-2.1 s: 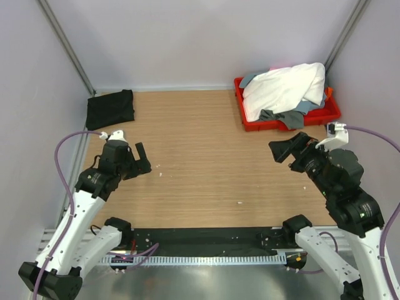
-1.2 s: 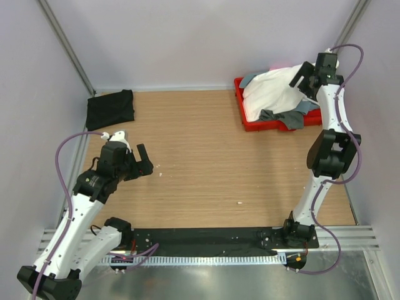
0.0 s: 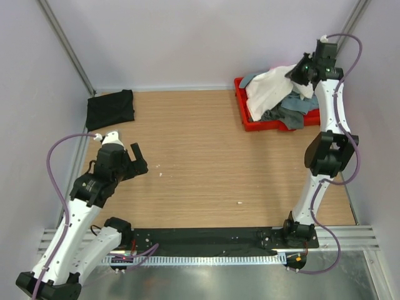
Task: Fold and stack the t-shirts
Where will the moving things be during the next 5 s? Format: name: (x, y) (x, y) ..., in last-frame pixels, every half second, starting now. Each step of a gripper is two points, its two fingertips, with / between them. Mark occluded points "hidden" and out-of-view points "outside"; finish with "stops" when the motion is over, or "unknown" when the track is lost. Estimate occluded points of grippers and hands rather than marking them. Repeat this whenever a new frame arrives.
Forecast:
white printed t-shirt: (276, 88) (244, 113) (219, 146) (219, 146) (217, 146) (213, 146) (212, 146) (218, 160) (219, 181) (219, 187) (219, 187)
robot's left gripper: (124, 169)/(146, 163) (123, 170)/(144, 164) (170, 181)/(192, 185) (218, 176)/(241, 181) (223, 176)/(223, 176) (208, 180)/(209, 180) (198, 170)/(198, 170) (148, 143)/(149, 143) (125, 163)/(152, 164) (165, 183)/(182, 185) (186, 176)/(203, 181)
robot's right gripper: (286, 76)/(286, 76) (270, 74)/(289, 85) (255, 143)/(274, 153) (257, 146)/(276, 155) (252, 142)/(270, 150) (239, 143)/(255, 149) (238, 140)/(238, 140) (274, 102)/(274, 102) (262, 131)/(283, 141) (239, 185)/(259, 190) (243, 188)/(264, 195)

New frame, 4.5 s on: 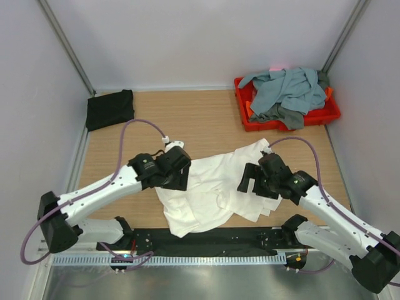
white printed t-shirt: (219, 187) (219, 187) (219, 187) (219, 187) (217, 187) (216, 187) (216, 187) (211, 176) (209, 161) (221, 178) (209, 182)
robot's left gripper: (168, 183)/(184, 185) (187, 176)/(203, 181) (190, 175)/(200, 179) (189, 175)/(189, 175) (145, 166)/(145, 166) (140, 171)/(140, 171) (139, 171)/(139, 171) (135, 144)/(135, 144) (95, 126)/(95, 126) (45, 155)/(45, 155) (93, 110)/(93, 110)
robot's right gripper: (239, 188)/(259, 193) (243, 188)/(264, 195) (243, 189)/(264, 195) (243, 189)/(264, 195) (240, 210)/(259, 214) (247, 218)/(265, 221) (250, 215)/(250, 215) (237, 134)/(237, 134) (304, 100)/(304, 100) outside (267, 59)/(268, 59)

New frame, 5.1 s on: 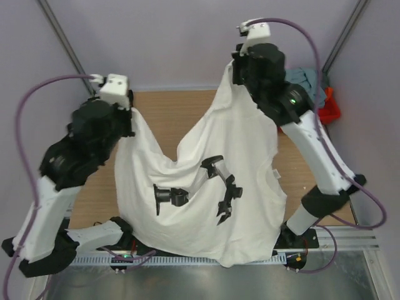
white printed t-shirt: (205, 182) (198, 168) (197, 164) (197, 164) (194, 167) (192, 169) (191, 169) (191, 169) (191, 169) (194, 165) (195, 164)
robot's left gripper: (131, 111)/(131, 111) (118, 116)/(130, 116) (116, 136)/(139, 130) (141, 164)/(158, 154) (123, 174)/(138, 161) (110, 170)/(125, 157) (133, 177)/(147, 165) (135, 174)/(147, 163) (135, 174)/(140, 169) (131, 175)/(131, 175) (114, 178)/(126, 166)
robot's right gripper: (237, 62)/(237, 62) (228, 87)/(248, 88) (233, 87)/(254, 90) (197, 140)/(215, 137) (183, 151)/(200, 147) (175, 155)/(194, 150) (199, 108)/(217, 107) (212, 118)/(224, 118) (223, 116)/(223, 116) (232, 99)/(233, 99) (221, 91)/(239, 90)

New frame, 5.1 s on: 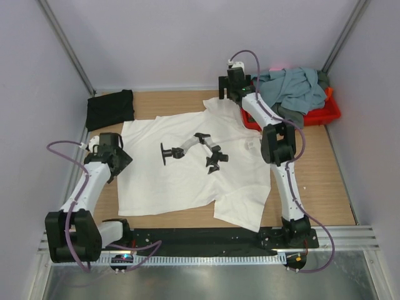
white printed t-shirt: (195, 164) (195, 164) (195, 164) (195, 164) (196, 162) (196, 161) (196, 161) (195, 161) (190, 164) (189, 160) (189, 155)
robot's left gripper: (113, 177)/(126, 164) (125, 190)/(138, 177) (136, 218)/(147, 206) (133, 218)/(142, 206) (134, 202)/(134, 202) (134, 194)/(134, 194) (132, 193)/(132, 193) (134, 196)/(134, 196) (121, 189)/(121, 188) (128, 190)/(129, 190) (124, 177)/(124, 177)
robot's right gripper: (223, 94)/(242, 92) (194, 132)/(215, 128) (207, 176)/(228, 171) (213, 176)/(235, 171) (233, 183)/(256, 186) (243, 218)/(264, 221) (252, 226)/(259, 227) (250, 221)/(250, 221) (251, 210)/(251, 210) (237, 171)/(237, 171) (227, 135)/(227, 135)

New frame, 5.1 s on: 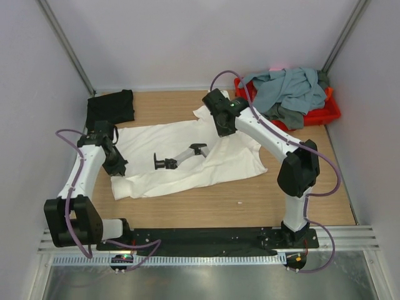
robot's left gripper: (123, 175)/(123, 175) (122, 170)/(122, 170) (111, 164)/(126, 157) (122, 188)/(133, 175) (120, 197)/(128, 181) (117, 208)/(124, 193) (112, 201)/(120, 186) (115, 198)/(121, 187) (114, 186)/(114, 186) (108, 188)/(108, 188) (103, 178)/(111, 163)
robot's right gripper: (228, 134)/(228, 133) (230, 134)/(231, 133) (225, 128)/(241, 124) (247, 148)/(268, 153) (251, 164)/(266, 174) (254, 165)/(264, 172) (258, 165)/(266, 171) (259, 166)/(264, 170) (261, 169)/(261, 169) (268, 170)/(269, 170) (262, 172)/(275, 183)

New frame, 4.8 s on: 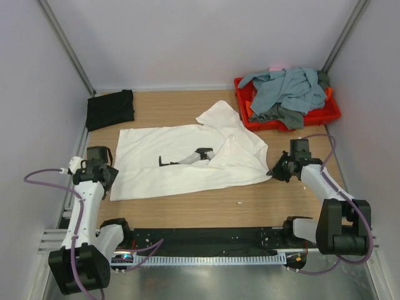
white printed t-shirt: (193, 158) (193, 159) (192, 159) (194, 166) (196, 169) (192, 169) (187, 169) stops
robot's left gripper: (103, 193)/(111, 178) (118, 171)/(126, 159) (136, 175)/(145, 166) (130, 192)/(139, 180) (114, 170)/(127, 155) (137, 178)/(148, 167) (125, 178)/(135, 165) (123, 179)/(133, 166) (113, 163)/(124, 151) (106, 143)/(115, 134) (110, 142)/(117, 135)
robot's right gripper: (268, 174)/(269, 175) (262, 161)/(276, 172) (235, 158)/(249, 164) (240, 168)/(254, 177) (241, 164)/(257, 172) (221, 108)/(239, 112) (220, 111)/(237, 111) (219, 113)/(231, 113) (222, 112)/(222, 112) (219, 117)/(219, 117) (218, 117)/(218, 117)

